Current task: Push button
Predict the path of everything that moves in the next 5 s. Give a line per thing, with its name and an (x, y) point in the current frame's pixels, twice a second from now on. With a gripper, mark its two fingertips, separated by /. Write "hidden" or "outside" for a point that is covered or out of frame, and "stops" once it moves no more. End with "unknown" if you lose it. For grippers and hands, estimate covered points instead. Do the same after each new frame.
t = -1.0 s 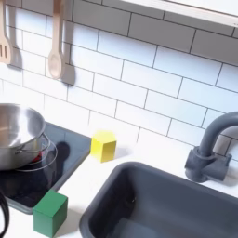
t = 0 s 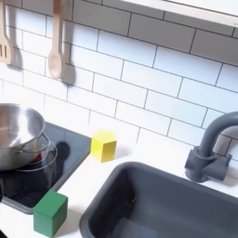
black robot gripper: outside (9, 225)/(11, 219) (15, 176)/(18, 171) (22, 121)/(24, 116) (36, 81)/(39, 76) (41, 52)/(44, 48) (36, 24)/(38, 20) outside outside outside outside

